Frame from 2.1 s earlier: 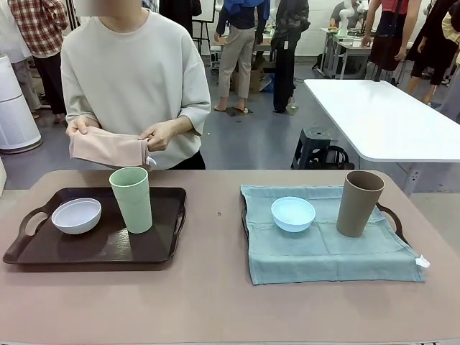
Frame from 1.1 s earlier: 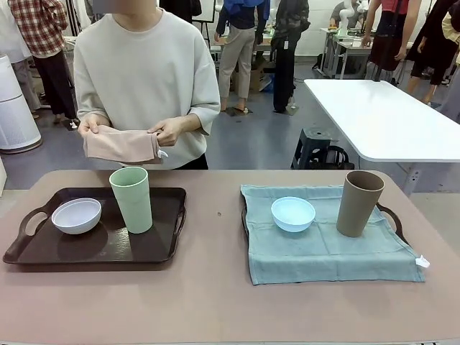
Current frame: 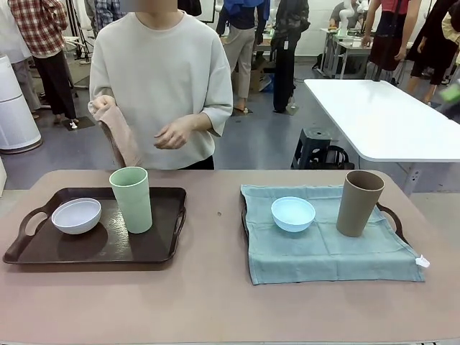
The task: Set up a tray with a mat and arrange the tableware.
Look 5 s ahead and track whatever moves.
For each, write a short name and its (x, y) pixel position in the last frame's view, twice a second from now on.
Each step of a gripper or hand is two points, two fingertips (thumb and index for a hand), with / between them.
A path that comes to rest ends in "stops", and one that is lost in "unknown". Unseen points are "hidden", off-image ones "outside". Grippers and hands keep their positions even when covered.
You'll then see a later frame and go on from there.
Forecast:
pale pink cloth mat: (120, 137) (131, 138) (142, 139) (141, 139) (146, 139) (149, 143) (153, 143) (149, 140) (144, 129) stops
hand on the left: (110, 104)/(104, 107) (123, 108)/(121, 111) (135, 111)/(137, 114) (118, 101)/(113, 106) (143, 106)/(142, 111) (142, 107)/(140, 116) (141, 108)/(140, 117) (119, 103)/(116, 110) (97, 85)/(96, 91) (110, 75)/(112, 80) (134, 73)/(137, 78)
hand on the right: (155, 136)/(155, 144) (149, 124)/(148, 131) (143, 111)/(142, 117) (145, 106)/(143, 114) (144, 106)/(147, 115) (147, 109)/(148, 117) (152, 109)/(154, 118) (176, 110)/(176, 117) (194, 108)/(193, 115) (176, 99)/(174, 104) (145, 85)/(143, 89)
robot's left gripper: outside (16, 103)/outside (39, 120)/outside (44, 121)/(5, 136) (49, 127)/(10, 137) (52, 134)/(12, 134) (56, 149)/(16, 150) (60, 151)/(22, 152) (59, 151)/(21, 152) (56, 168)/(22, 167) (54, 183)/(24, 181)
robot's right gripper: (442, 116)/(438, 99) (339, 111)/(331, 114) (297, 124)/(294, 132) (296, 124)/(294, 132) (281, 126)/(284, 141) (216, 136)/(220, 155) (187, 150)/(192, 165) (178, 155)/(179, 166) (178, 156)/(179, 167) (167, 173)/(171, 187) (161, 189)/(161, 205)

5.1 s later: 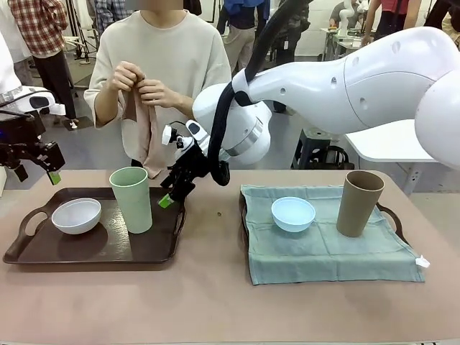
pale pink cloth mat: (142, 130) (151, 121) (148, 123) (144, 126) (135, 126) (129, 131) (129, 134) (134, 137) (136, 142) (140, 147) (144, 149)
hand on the left: (139, 73)/(142, 78) (138, 95)/(145, 101) (129, 88)/(135, 94) (119, 81)/(124, 87) (113, 78)/(111, 84) (123, 87)/(119, 92) (130, 91)/(126, 97) (132, 97)/(129, 105) (131, 106)/(128, 115) (134, 112)/(131, 120) (136, 114)/(134, 123)
hand on the right: (139, 82)/(137, 86) (145, 74)/(144, 80) (146, 83)/(144, 87) (147, 92)/(144, 94) (144, 94)/(141, 96) (132, 92)/(127, 95) (137, 101)/(129, 106) (143, 102)/(135, 109) (143, 106)/(138, 113) (142, 113)/(141, 119) (142, 116)/(143, 121)
robot's left gripper: (55, 183)/(25, 180) (55, 185)/(24, 182) (53, 186)/(23, 184) (55, 188)/(25, 186) (57, 194)/(28, 192) (61, 197)/(33, 195) (64, 199)/(36, 197) (66, 206)/(38, 205) (69, 216)/(42, 214) (62, 219)/(60, 218) (65, 217)/(58, 216)
robot's right gripper: (162, 188)/(160, 205) (156, 195)/(158, 211) (153, 194)/(153, 210) (148, 201)/(145, 218) (147, 198)/(143, 215) (137, 199)/(135, 216) (129, 201)/(129, 218) (128, 201)/(128, 218) (129, 201)/(129, 218) (126, 213)/(126, 216) (126, 210)/(127, 218)

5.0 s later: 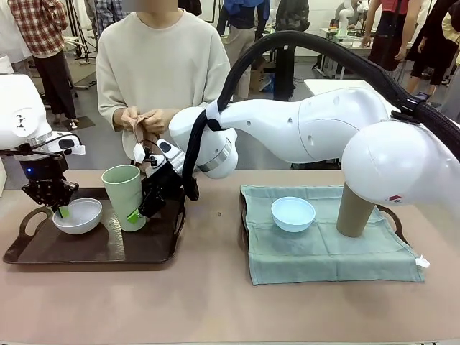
white bowl: (78, 216) (79, 214) (68, 192) (57, 170) (45, 148) stops
green cup: (125, 198) (124, 198) (119, 177) (113, 157) (107, 137) stops
pale pink cloth mat: (144, 149) (147, 146) (144, 145) (142, 144) (140, 144) (92, 188) (96, 231) (97, 233) stops
hand on the left: (136, 114)/(134, 123) (117, 109)/(111, 112) (94, 103)/(87, 107) (71, 97)/(63, 101) (47, 91)/(40, 96) (7, 184)/(0, 190) (7, 227)/(0, 241) (36, 206)/(26, 218) (65, 185)/(52, 196) outside outside
hand on the right: (142, 116)/(143, 121) (165, 114)/(168, 119) (179, 115)/(181, 121) (192, 115)/(195, 123) (206, 115)/(208, 125) (174, 192)/(175, 200) (172, 245)/(175, 257) (178, 213)/(183, 224) (183, 182)/(190, 190) (208, 176)/(215, 184) (234, 170)/(239, 177)
robot's left gripper: (65, 217)/(58, 216) (62, 214)/(61, 214) (53, 201)/(51, 201) (27, 150)/(25, 150) (23, 149)/(21, 149) (23, 150)/(21, 150) (23, 150)/(21, 150) (23, 150)/(21, 150) (23, 150)/(21, 150) (23, 150)/(21, 150) (25, 153)/(23, 153)
robot's right gripper: (126, 210)/(127, 218) (127, 206)/(128, 221) (118, 179)/(120, 193) (114, 152)/(114, 168) stops

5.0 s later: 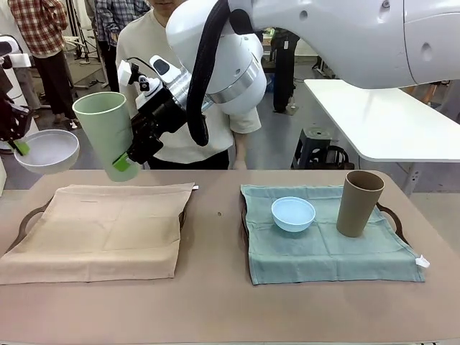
white bowl: (47, 151) (57, 185) (66, 193) (70, 198) (73, 202) (78, 208) (83, 214) stops
green cup: (107, 136) (123, 162) (129, 185) (131, 192) (133, 198) (134, 201) stops
hand on the left: outside outside (125, 172)/(122, 179) (138, 174)/(134, 181) (151, 176)/(146, 182) (150, 174)/(146, 181) (146, 172)/(142, 179) (144, 172)/(139, 179) (145, 171)/(140, 179) (147, 171)/(142, 179) (149, 171)/(145, 179)
hand on the right: (234, 170)/(239, 177) (224, 170)/(229, 178) outside outside outside outside outside outside outside outside (231, 170)/(236, 178)
robot's left gripper: (25, 153)/(23, 153) (37, 189)/(35, 189) (47, 197)/(46, 197) (50, 202)/(48, 202) (55, 205)/(54, 205) (60, 213)/(58, 214) (71, 215)/(56, 217) (71, 215)/(55, 217) (68, 206)/(40, 209) (55, 193)/(22, 193) (57, 178)/(18, 175)
robot's right gripper: (116, 150)/(116, 167) (126, 175)/(128, 193) (130, 195)/(130, 211) (136, 199)/(136, 214) (134, 207)/(135, 222) (134, 212)/(135, 227) (136, 211)/(137, 228) (143, 211)/(144, 228) (168, 201)/(165, 217) (204, 189)/(188, 201) (250, 175)/(219, 184)

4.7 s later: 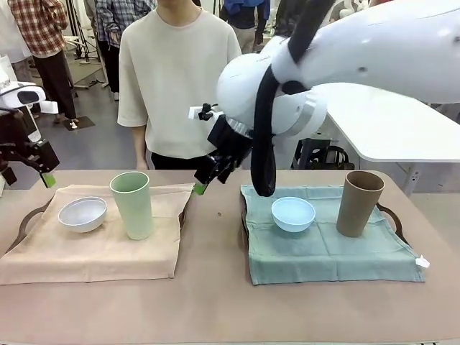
hand on the left: (147, 171)/(143, 179) (151, 170)/(146, 178) (153, 170)/(148, 178) (154, 170)/(149, 178) (155, 170)/(150, 178) stops
robot's left gripper: (50, 185)/(14, 183) (69, 177)/(28, 175) (75, 176)/(34, 174) (74, 176)/(33, 174) (74, 176)/(33, 174) (54, 170)/(16, 173) (47, 170)/(14, 175) (44, 172)/(11, 178) (4, 141)/outside outside outside
robot's right gripper: (221, 182)/(199, 191) (266, 173)/(229, 181) (267, 169)/(228, 178) (267, 170)/(228, 179) (267, 170)/(228, 179) (330, 158)/(292, 156) (431, 163)/(391, 150) (447, 162)/(408, 148) outside/(451, 148) outside outside

